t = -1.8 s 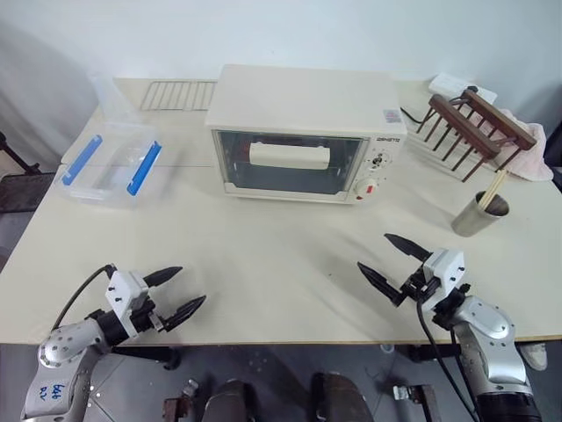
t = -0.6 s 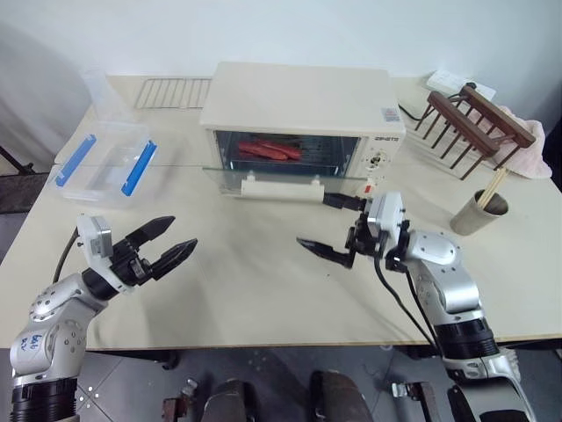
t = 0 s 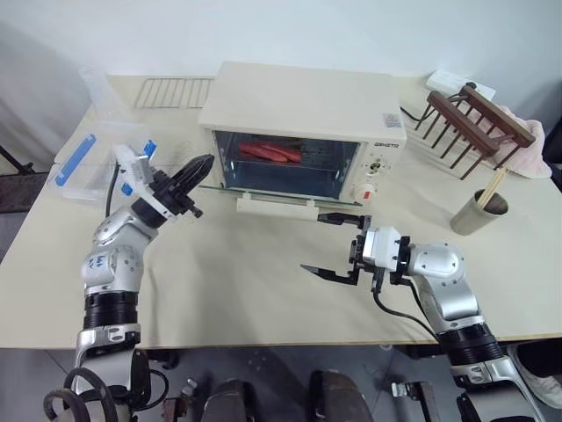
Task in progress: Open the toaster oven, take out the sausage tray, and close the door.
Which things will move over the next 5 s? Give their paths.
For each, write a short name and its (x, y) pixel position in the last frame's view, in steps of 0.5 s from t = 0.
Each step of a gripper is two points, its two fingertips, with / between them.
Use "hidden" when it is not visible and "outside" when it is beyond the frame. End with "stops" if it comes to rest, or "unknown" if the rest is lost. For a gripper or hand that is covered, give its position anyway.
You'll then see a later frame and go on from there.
glass oven door with white handle: (280, 200) (286, 226) (283, 232) (277, 234) (273, 234) (270, 235) (267, 235) (265, 235) (272, 234) (277, 234) (278, 234)
metal baking tray: (283, 154) (294, 154) (292, 154) (284, 153) (279, 153) (276, 153) (271, 155) (270, 161) (277, 179) (282, 206) (282, 222)
split red sausage: (263, 153) (274, 153) (273, 153) (265, 153) (259, 153) (255, 152) (250, 155) (246, 167) (251, 189) (263, 203) (270, 207)
red sausage: (278, 151) (289, 151) (287, 151) (279, 151) (274, 150) (270, 150) (265, 153) (262, 164) (269, 186) (287, 201) (299, 201)
left gripper: (212, 155)/(214, 158) (245, 201)/(246, 204) (242, 218)/(245, 223) (211, 227)/(227, 246) (194, 225)/(218, 252) (199, 221)/(224, 247) (201, 214)/(225, 240) (196, 212)/(220, 235) (195, 218)/(217, 240) (203, 215)/(220, 231) (206, 214)/(220, 223)
right gripper: (313, 217)/(300, 265) (357, 244)/(341, 283) (357, 207)/(336, 249) (321, 166)/(301, 206) (296, 145)/(283, 177) (291, 159)/(288, 167) (286, 164)/(284, 170) (283, 177)/(282, 182) (290, 203)/(291, 206) (300, 228)/(301, 232) (303, 242)/(303, 246)

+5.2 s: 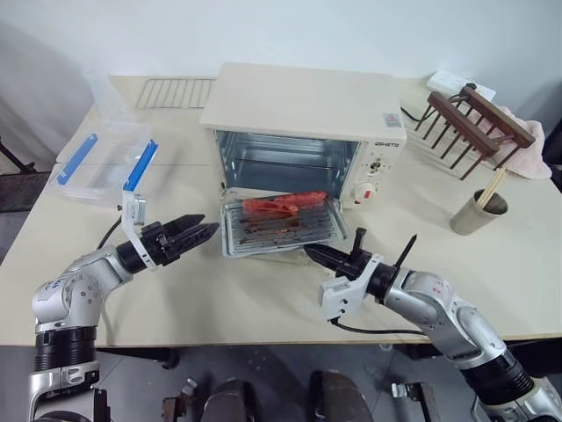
glass oven door with white handle: (278, 234) (279, 234) (279, 234) (279, 234) (279, 234) (277, 234) (277, 234) (279, 233) (279, 232) (280, 226) (285, 191)
metal baking tray: (282, 225) (280, 220) (279, 220) (280, 223) (279, 223) (273, 224) (236, 235) (167, 250) (98, 226) (103, 215) (132, 219)
split red sausage: (270, 207) (270, 205) (269, 206) (269, 207) (269, 205) (260, 205) (221, 217) (148, 235) (102, 238) (107, 229) (133, 233)
red sausage: (300, 200) (299, 199) (299, 200) (300, 201) (300, 199) (294, 196) (254, 200) (177, 202) (126, 201) (129, 195) (161, 202)
left gripper: (205, 215)/(220, 224) (212, 208)/(217, 209) (227, 214)/(220, 223) (246, 208)/(234, 226) (253, 218)/(244, 229) (245, 232)/(242, 236) (211, 247)/(209, 252) (152, 271)/(153, 277) (99, 251)/(102, 257) (105, 239)/(108, 245) (129, 244)/(130, 250)
right gripper: (303, 245)/(304, 249) (299, 239)/(300, 243) (298, 239)/(299, 243) (299, 243)/(300, 247) (300, 245)/(301, 248) (309, 247)/(309, 253) (338, 243)/(332, 261) (381, 226)/(364, 262) (351, 255)/(351, 258) (335, 249)/(335, 252) (349, 215)/(347, 221)

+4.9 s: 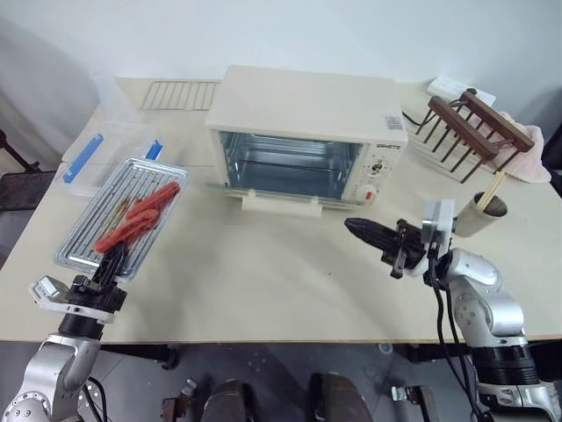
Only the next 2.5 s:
glass oven door with white handle: (284, 197) (291, 169) stops
metal baking tray: (124, 217) (162, 229) (245, 247) (258, 251) (271, 256) (281, 259)
split red sausage: (126, 231) (162, 241) (230, 259) (244, 262) (258, 264) (268, 266)
red sausage: (154, 200) (188, 207) (270, 229) (287, 236) (303, 243) (315, 248)
left gripper: (122, 243)/(124, 249) (156, 251)/(156, 257) (219, 261)/(216, 268) (220, 261)/(223, 273) (222, 261)/(229, 278) (202, 263)/(211, 293)
right gripper: (345, 220)/(345, 223) (363, 194)/(355, 211) (373, 251)/(364, 299) (389, 256)/(376, 303) (404, 262)/(389, 308) (421, 263)/(403, 307)

